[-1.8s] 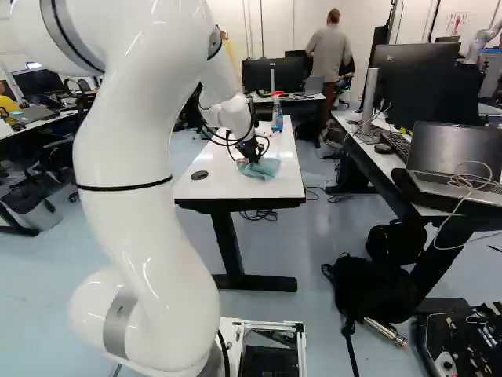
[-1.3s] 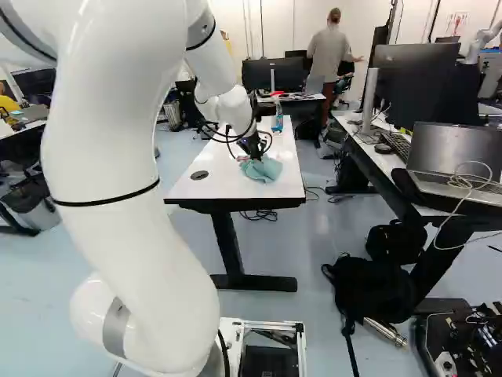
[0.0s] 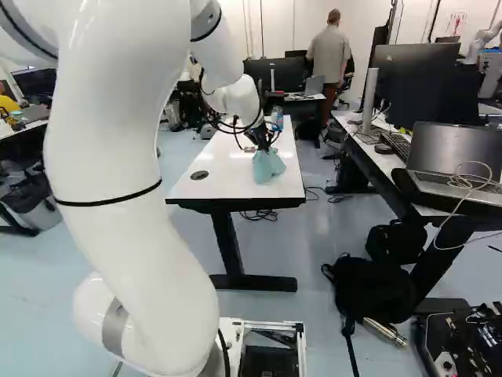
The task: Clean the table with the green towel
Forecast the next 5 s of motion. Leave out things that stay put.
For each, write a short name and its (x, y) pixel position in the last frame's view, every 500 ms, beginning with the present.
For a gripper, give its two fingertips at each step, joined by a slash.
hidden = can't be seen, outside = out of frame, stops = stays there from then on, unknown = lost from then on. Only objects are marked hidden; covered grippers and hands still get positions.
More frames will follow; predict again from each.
green towel: (267, 166) (271, 159) (271, 155) (269, 153) (267, 153) (267, 156) (267, 157) (267, 158) (267, 157) (265, 156) (261, 156)
robot's right gripper: (269, 152)/(270, 152) (273, 145)/(274, 146) (273, 141)/(274, 141) (268, 139)/(269, 139) (269, 140)/(270, 140) (270, 147)/(270, 147) (270, 150)/(270, 150) (269, 153)/(270, 153) (269, 153)/(270, 153) (266, 150)/(266, 150) (258, 149)/(259, 149)

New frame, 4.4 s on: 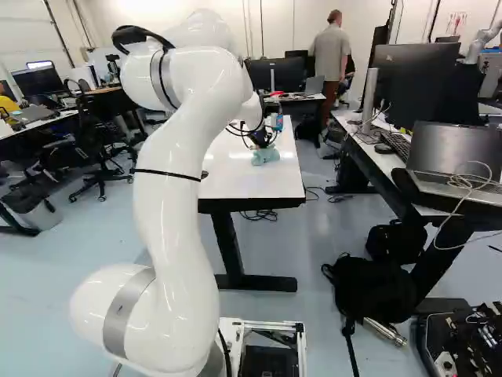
green towel: (266, 156) (262, 156) (259, 157) (260, 161) (261, 163) (262, 164) (260, 167) (259, 170) (258, 170) (250, 165) (239, 164)
robot's right gripper: (266, 151)/(267, 151) (260, 149)/(261, 149) (256, 152)/(256, 152) (255, 156)/(256, 156) (262, 159)/(263, 159) (262, 159)/(262, 159) (261, 156)/(261, 156) (260, 159)/(261, 159) (260, 159)/(261, 159) (251, 152)/(252, 152) (240, 151)/(241, 151)

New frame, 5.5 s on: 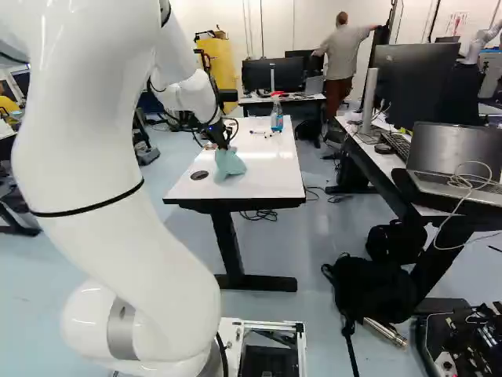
green towel: (229, 163) (218, 166) (206, 168) (200, 173) stops
robot's right gripper: (228, 151)/(229, 151) (217, 152)/(218, 152) (204, 154)/(205, 154) (192, 155)/(207, 154) (182, 150)/(214, 148) (189, 145)/(221, 144) (200, 146)/(233, 145) (211, 146)/(244, 147) (212, 147)/(245, 148) (213, 150)/(246, 151) (215, 156)/(248, 156)

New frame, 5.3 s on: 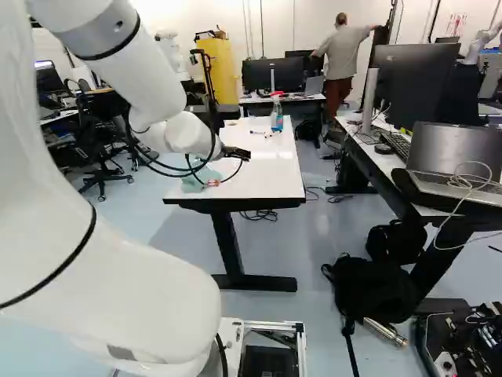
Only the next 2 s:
robot's right gripper: (216, 160)/(249, 161) (217, 168)/(250, 168) (216, 174)/(250, 175) (215, 179)/(249, 179) (214, 180)/(249, 181)

